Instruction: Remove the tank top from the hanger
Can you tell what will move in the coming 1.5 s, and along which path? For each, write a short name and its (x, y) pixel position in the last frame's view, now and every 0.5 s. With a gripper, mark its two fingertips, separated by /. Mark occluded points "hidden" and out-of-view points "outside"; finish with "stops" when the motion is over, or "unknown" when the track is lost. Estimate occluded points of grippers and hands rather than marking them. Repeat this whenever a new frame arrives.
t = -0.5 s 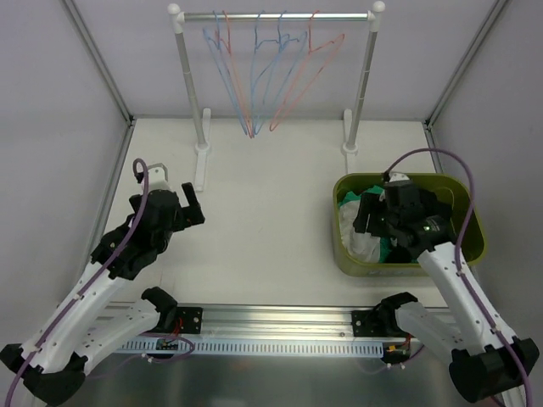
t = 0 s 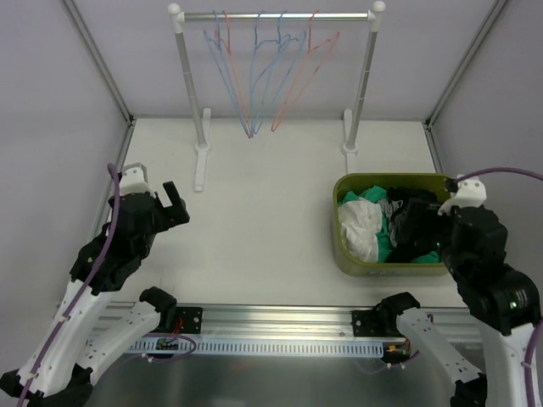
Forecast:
robot's left gripper: (148, 209)/(183, 201) (136, 227)/(170, 218) (141, 231)/(175, 223) (143, 231)/(177, 225)
robot's right gripper: (399, 217)/(437, 220) (418, 250)/(459, 253) (416, 252)/(457, 256) (414, 252)/(455, 255)

